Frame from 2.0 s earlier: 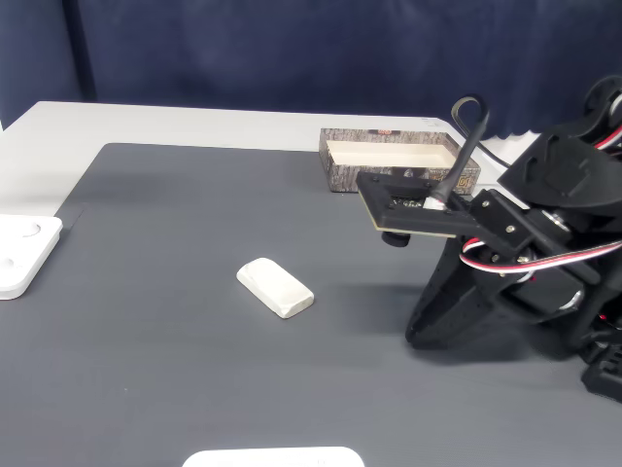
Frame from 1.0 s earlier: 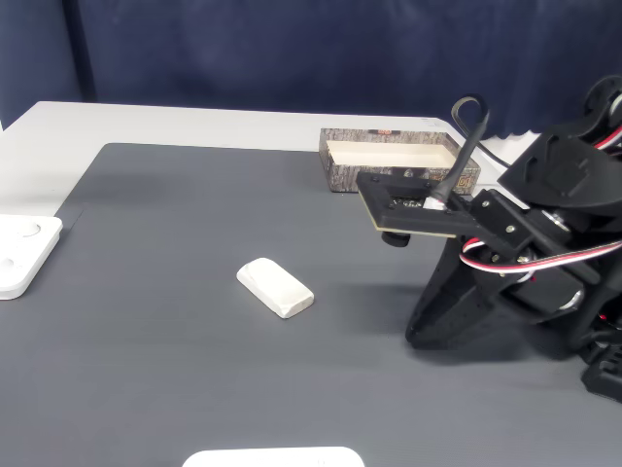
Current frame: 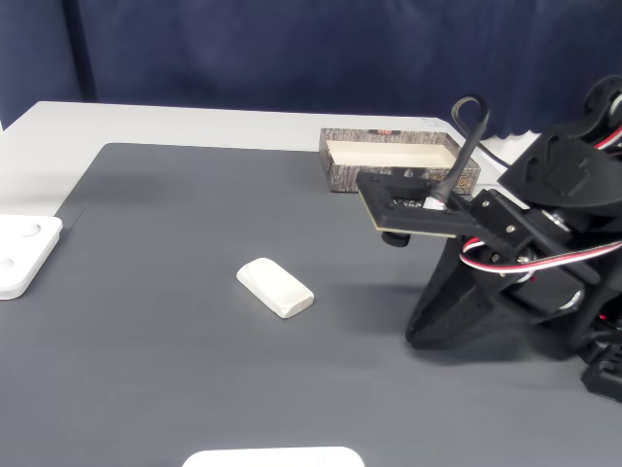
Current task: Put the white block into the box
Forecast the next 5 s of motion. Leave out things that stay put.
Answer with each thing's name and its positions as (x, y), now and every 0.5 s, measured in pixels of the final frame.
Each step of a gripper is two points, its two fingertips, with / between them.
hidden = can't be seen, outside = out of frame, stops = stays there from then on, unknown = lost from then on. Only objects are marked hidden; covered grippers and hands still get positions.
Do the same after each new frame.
gripper: (420, 350)/(419, 349) (420, 350)/(419, 349) (420, 348)/(420, 347) (411, 295)/(411, 294) (348, 248)/(348, 248) (300, 256)/(300, 256) (293, 270)/(293, 269) (296, 274)/(296, 273) (278, 265)/(278, 265) (283, 259)/(283, 258) (285, 267)/(285, 266)

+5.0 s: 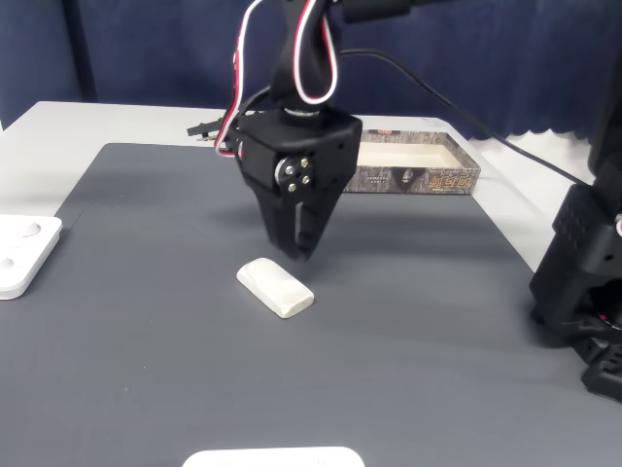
gripper: (285, 267)/(285, 266) (272, 260)/(271, 259) (272, 259)/(263, 236) (271, 260)/(260, 230) (278, 272)/(266, 241) (278, 272)/(267, 239) (278, 272)/(267, 239) (282, 279)/(271, 247) (283, 283)/(272, 250) (276, 283)/(266, 250) (278, 287)/(267, 255)

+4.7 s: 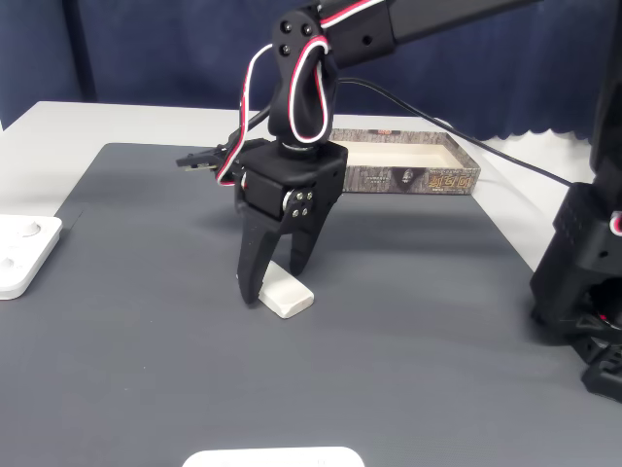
white block: (275, 288) (275, 288) (275, 288) (276, 287) (277, 286) (279, 274) (304, 232) (375, 167) (387, 150) (399, 133) (405, 125)
gripper: (276, 283)/(266, 250) (275, 285)/(264, 253) (269, 283)/(259, 252) (270, 287)/(260, 257) (268, 286)/(263, 269) (267, 286)/(263, 270) (296, 230)/(292, 216) (369, 162)/(375, 153) (405, 120)/(422, 120) (390, 120)/(406, 122) (386, 112)/(400, 120)

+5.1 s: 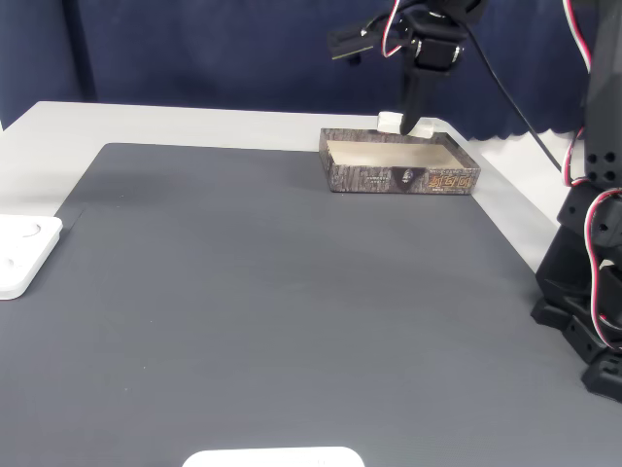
white block: (405, 125) (401, 137) (393, 154) (386, 158) (383, 161) stops
gripper: (387, 112)/(399, 120) (384, 123)/(393, 132) (375, 139)/(384, 147) (369, 147)/(378, 155) (360, 144)/(379, 163) (361, 113)/(381, 137) (372, 80)/(391, 100) (371, 74)/(388, 83) (362, 139)/(363, 139) (378, 216)/(378, 215) (389, 285)/(388, 284)

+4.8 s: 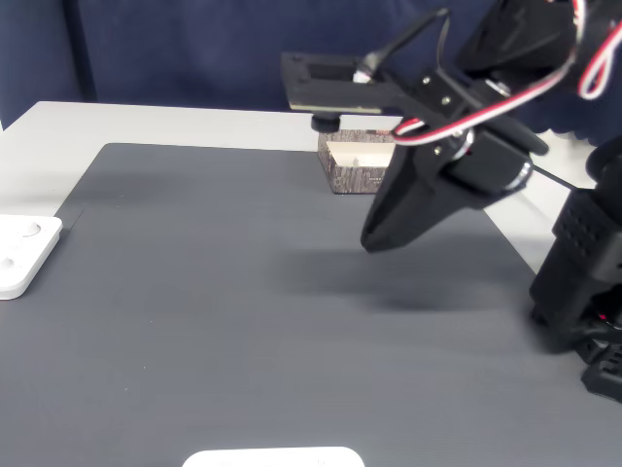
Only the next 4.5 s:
gripper: (366, 252)/(366, 251) (422, 333)/(422, 332) (419, 343)/(418, 342) (407, 337)/(407, 337) (397, 321)/(397, 321) (411, 334)/(411, 334) (415, 343)/(415, 342) stops

